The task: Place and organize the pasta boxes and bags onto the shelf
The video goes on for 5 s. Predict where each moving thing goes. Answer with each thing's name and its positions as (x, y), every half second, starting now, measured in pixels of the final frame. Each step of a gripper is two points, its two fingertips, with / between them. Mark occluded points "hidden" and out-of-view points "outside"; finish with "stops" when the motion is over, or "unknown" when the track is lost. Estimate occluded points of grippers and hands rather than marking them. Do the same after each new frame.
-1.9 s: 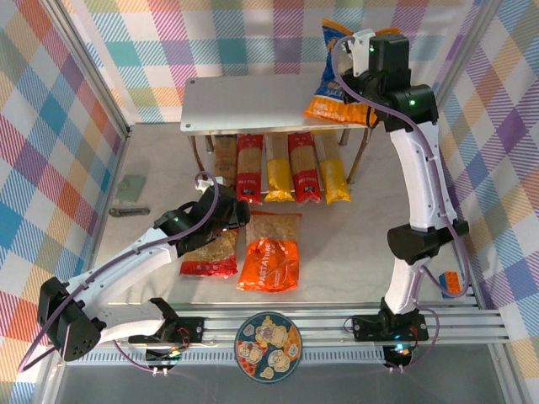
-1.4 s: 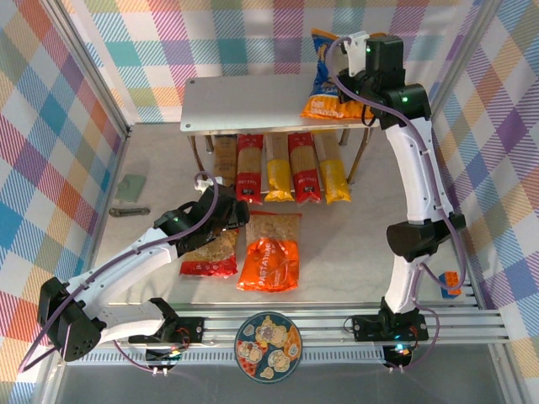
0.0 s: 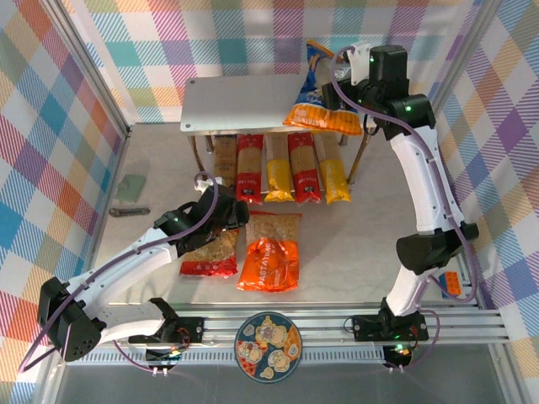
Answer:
robot's left gripper: (215, 213)/(240, 209) (214, 214)/(239, 210) (216, 213)/(241, 209) (218, 212)/(243, 208) (218, 212)/(243, 208) (218, 212)/(243, 208) (209, 221)/(235, 217) (189, 249)/(216, 243) (191, 244)/(222, 237) (196, 244)/(225, 239) (208, 242)/(221, 241)
robot's right gripper: (329, 89)/(360, 78) (336, 74)/(355, 69) (344, 104)/(349, 103) (325, 76)/(330, 75) (320, 78)/(328, 77) (318, 72)/(337, 71) (321, 77)/(336, 73) (302, 215)/(318, 207) (294, 249)/(310, 245) stops

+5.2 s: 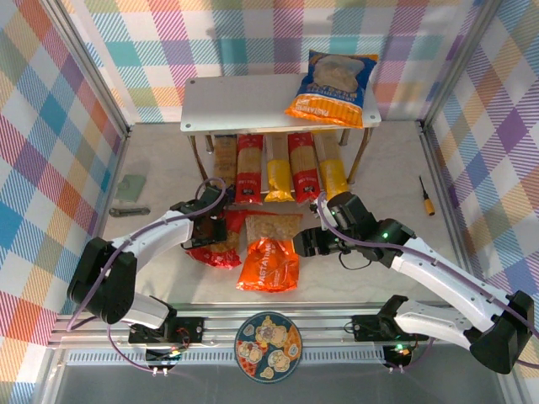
red short-pasta bag: (216, 239) (212, 245) (206, 245) (203, 223) (205, 185) (209, 123) (211, 96) (221, 97) (218, 93) stops
robot's left gripper: (215, 238)/(215, 238) (210, 243)/(211, 243) (203, 243)/(204, 242) (197, 222)/(198, 222) (201, 181)/(202, 181) (204, 120)/(205, 120) (203, 93)/(205, 93) (220, 90)/(221, 90) (212, 84)/(214, 84) (211, 84)/(213, 84) (212, 81)/(225, 80)
robot's right gripper: (294, 245)/(310, 241) (295, 244)/(311, 241) (295, 245)/(312, 241) (294, 246)/(310, 243) (291, 246)/(307, 243) (286, 245)/(303, 242) (284, 243)/(300, 241) (284, 244)/(300, 241) (281, 242)/(298, 239) stops

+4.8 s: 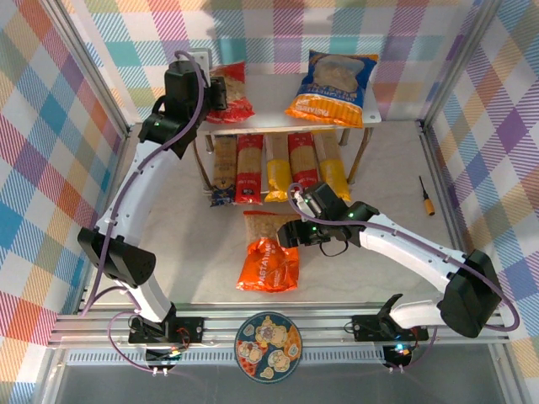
blue and orange pasta bag: (334, 88) (334, 88) (334, 88) (334, 88) (334, 88) (334, 88) (334, 88) (336, 88) (337, 88) (341, 88) (345, 89)
robot's left gripper: (211, 81)/(218, 81) (204, 86)/(237, 86) (200, 81)/(235, 82) (187, 66)/(205, 66) (210, 130)/(224, 132) (207, 171)/(220, 172) (197, 174)/(211, 175) (190, 174)/(204, 175) (187, 175)/(202, 175) (185, 174)/(202, 175) (168, 164)/(187, 160)
robot's right gripper: (280, 240)/(297, 237) (280, 241)/(297, 237) (281, 241)/(298, 237) (286, 221)/(304, 214) (338, 160)/(366, 159) (361, 122)/(381, 132) (350, 121)/(362, 131) (349, 123)/(355, 129) (360, 123)/(360, 124) (376, 121)/(381, 128) (372, 130)/(385, 139)

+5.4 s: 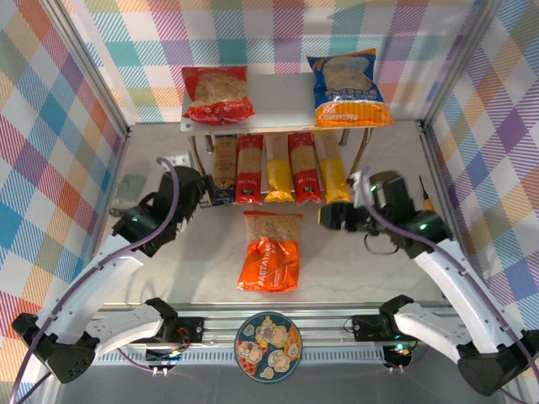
orange Pastatime bag: (271, 252) (271, 252) (270, 252) (270, 251) (270, 250) (272, 250) (279, 256) (284, 253) (283, 224) (282, 159) (281, 104)
robot's left gripper: (188, 182)/(206, 179) (202, 254)/(219, 252) (209, 261)/(228, 257) (207, 258)/(227, 254) (204, 255)/(225, 251) (203, 256)/(224, 251) (203, 254)/(224, 249) (203, 253)/(224, 249) (205, 245)/(226, 240) (203, 241)/(225, 236) (201, 239)/(223, 234)
robot's right gripper: (321, 214)/(337, 215) (277, 254)/(299, 249) (261, 252)/(290, 248) (258, 254)/(286, 250) (269, 254)/(283, 252) (277, 253)/(280, 253) (283, 257)/(286, 256) (288, 251)/(291, 250) (285, 227)/(288, 226) (287, 171)/(290, 169) (283, 99)/(286, 97)

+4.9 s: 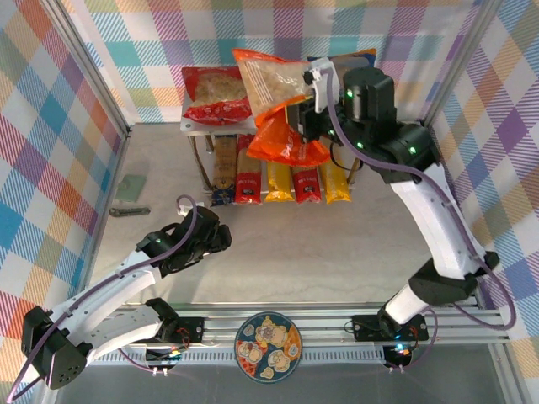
orange Pastatime bag: (281, 108) (278, 87) (277, 75) (280, 79) (279, 89) (279, 90) stops
robot's left gripper: (202, 240)/(223, 235) (200, 239)/(222, 234) (199, 239)/(221, 233) (198, 239)/(220, 233) (198, 238)/(220, 232) (197, 238)/(219, 232) (196, 239)/(219, 233) (197, 235)/(219, 229) (196, 235)/(219, 229) (195, 230)/(218, 224) (172, 212)/(203, 205)
robot's right gripper: (287, 107)/(290, 105) (275, 78)/(279, 76) (283, 70)/(286, 69) (283, 72)/(286, 71) (281, 74)/(289, 71) (273, 77)/(293, 70) (278, 86)/(298, 79) (280, 105)/(300, 98) (284, 101)/(305, 94) (311, 90)/(337, 82) (355, 174)/(379, 171)

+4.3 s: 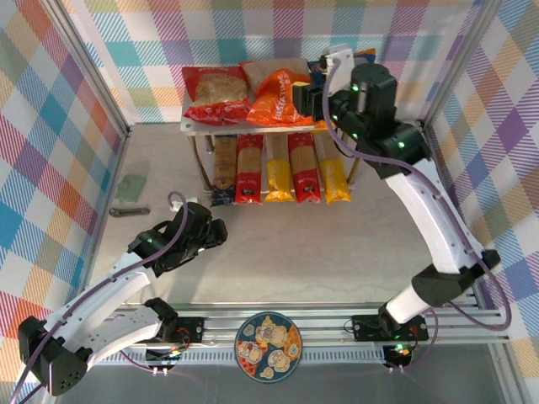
robot's left gripper: (196, 235)/(219, 229) (186, 218)/(212, 211) (148, 210)/(183, 199) (155, 210)/(187, 205) (166, 202)/(196, 199) (169, 203)/(198, 201) (171, 198)/(200, 197) stops
robot's right gripper: (298, 85)/(322, 77) (338, 140)/(362, 134) (354, 212)/(388, 212) (349, 225)/(382, 227) (355, 218)/(387, 223) (359, 206)/(390, 213) (359, 193)/(388, 197) stops

